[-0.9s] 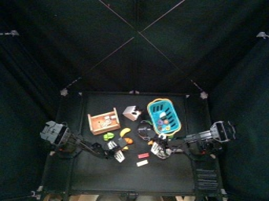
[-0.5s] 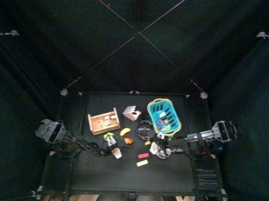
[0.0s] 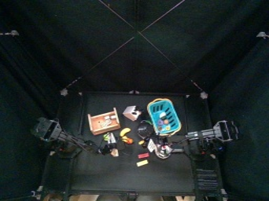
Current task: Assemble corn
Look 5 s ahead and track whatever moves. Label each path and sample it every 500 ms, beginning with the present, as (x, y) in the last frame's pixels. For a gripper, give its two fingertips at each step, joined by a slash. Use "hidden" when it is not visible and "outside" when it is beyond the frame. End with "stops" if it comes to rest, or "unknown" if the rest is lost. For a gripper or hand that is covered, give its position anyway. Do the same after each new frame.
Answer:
yellow toy corn half: (124, 138) (124, 139) (124, 139) (124, 140) (126, 140) (129, 142) (132, 143) stops
yellow toy corn half: (142, 143) hidden hidden hidden (143, 146) (141, 146) (139, 146) stops
left gripper: (124, 137)/(123, 142) (124, 137)/(123, 142) (124, 137)/(122, 143) (124, 137)/(122, 143) (125, 138)/(124, 143) (129, 139)/(127, 144) (131, 140)/(129, 146) stops
right gripper: (143, 146)/(144, 141) (144, 146)/(145, 141) (144, 145)/(146, 142) (144, 145)/(147, 143) (142, 145)/(147, 145) (139, 145)/(144, 146) (137, 145)/(142, 145) stops

